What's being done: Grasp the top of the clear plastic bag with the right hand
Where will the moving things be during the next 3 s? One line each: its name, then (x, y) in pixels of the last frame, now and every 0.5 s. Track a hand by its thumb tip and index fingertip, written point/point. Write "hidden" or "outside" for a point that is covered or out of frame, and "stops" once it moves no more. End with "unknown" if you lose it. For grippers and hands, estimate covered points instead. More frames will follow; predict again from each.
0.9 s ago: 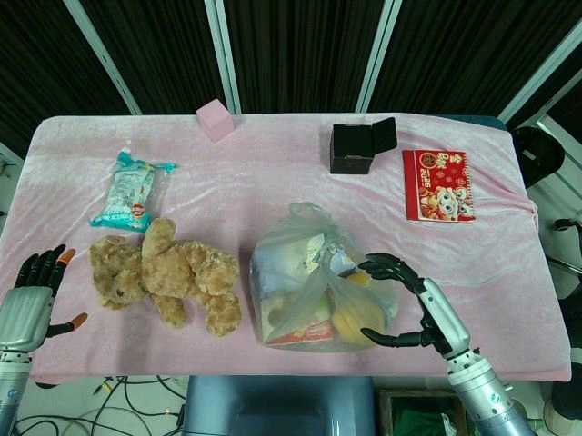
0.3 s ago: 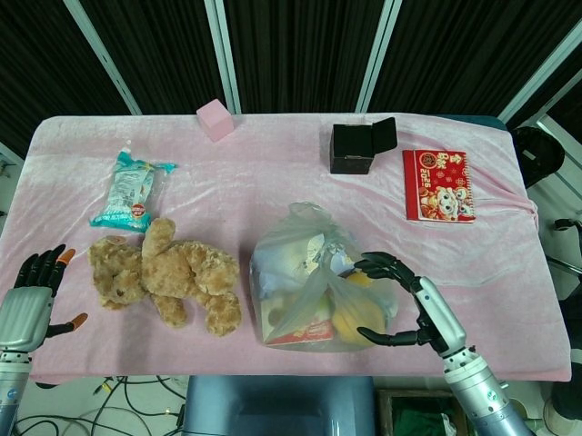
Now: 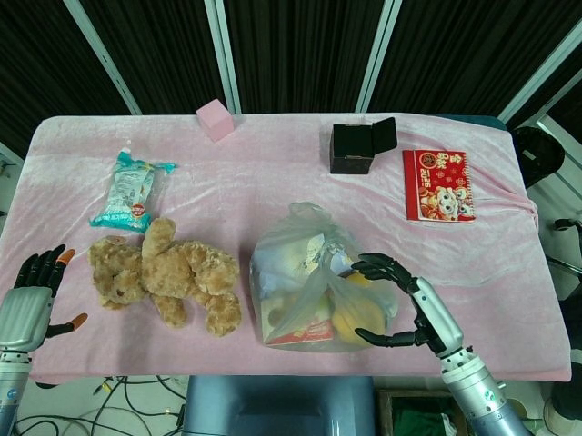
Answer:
right robot hand: (356, 331)/(358, 256) (334, 326)/(333, 263) (309, 321)/(306, 262) (300, 309)/(298, 254) (284, 313)/(278, 268) (277, 300)/(268, 263) (290, 267)/(290, 262)

